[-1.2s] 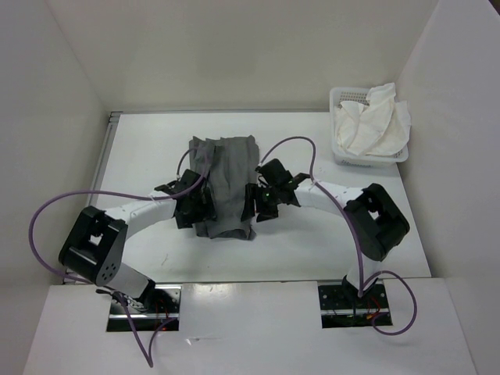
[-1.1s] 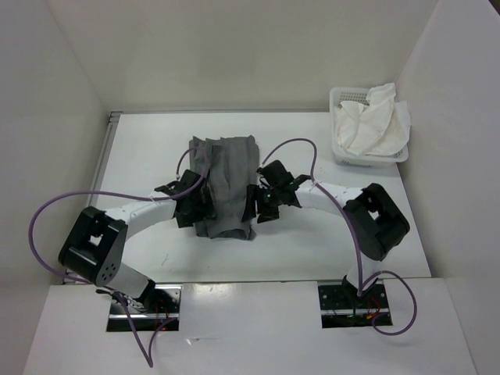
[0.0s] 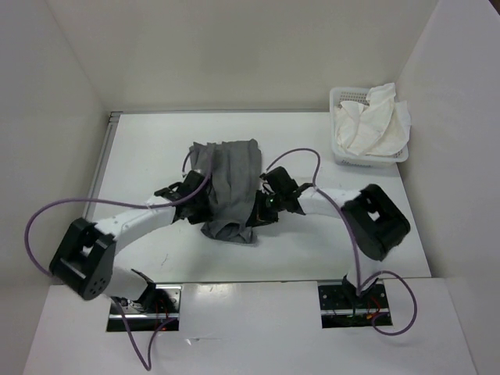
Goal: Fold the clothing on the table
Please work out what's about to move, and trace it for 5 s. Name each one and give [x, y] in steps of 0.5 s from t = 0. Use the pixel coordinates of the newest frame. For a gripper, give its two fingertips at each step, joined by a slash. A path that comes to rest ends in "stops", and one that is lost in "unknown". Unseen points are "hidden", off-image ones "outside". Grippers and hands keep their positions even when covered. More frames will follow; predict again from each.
grey pleated skirt: [227, 191] [232, 223] [243, 203] [253, 143] [256, 131] [257, 156] [258, 181] [253, 179] [247, 173] [241, 168] [236, 165]
robot's left gripper: [210, 218]/[210, 218] [202, 181]/[202, 181] [228, 178]/[228, 178] [236, 93]/[236, 93] [234, 220]/[234, 220] [230, 230]/[230, 230] [237, 212]/[237, 212] [232, 222]/[232, 222] [237, 202]/[237, 202] [233, 179]/[233, 179] [226, 176]/[226, 176]
robot's right gripper: [248, 225]/[248, 225] [261, 185]/[261, 185] [277, 179]/[277, 179] [286, 101]/[286, 101] [275, 223]/[275, 223] [276, 241]/[276, 241] [276, 220]/[276, 220] [276, 235]/[276, 235] [273, 208]/[273, 208] [268, 173]/[272, 178] [273, 150]/[273, 150]

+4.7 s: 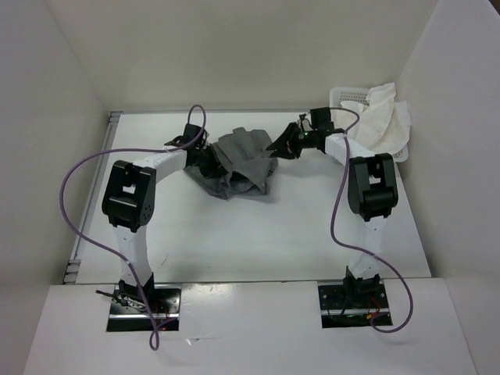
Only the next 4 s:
grey pleated skirt: [237, 164] [236, 166] [236, 167] [234, 168] [232, 168] [230, 169] [226, 169] stops
robot's left gripper: [229, 175]/[229, 175] [226, 176]/[226, 176] [225, 181]/[225, 181] [212, 173]/[225, 165] [223, 154]/[223, 154] [221, 168]/[221, 168] [226, 176]/[226, 176] [210, 172]/[210, 172] [194, 150]/[194, 150]
robot's right gripper: [266, 150]/[270, 155] [277, 170]/[277, 170] [260, 192]/[260, 192] [257, 190]/[257, 190] [255, 192]/[255, 192] [249, 197]/[249, 197] [223, 142]/[223, 142] [241, 144]/[241, 144] [236, 171]/[237, 171]

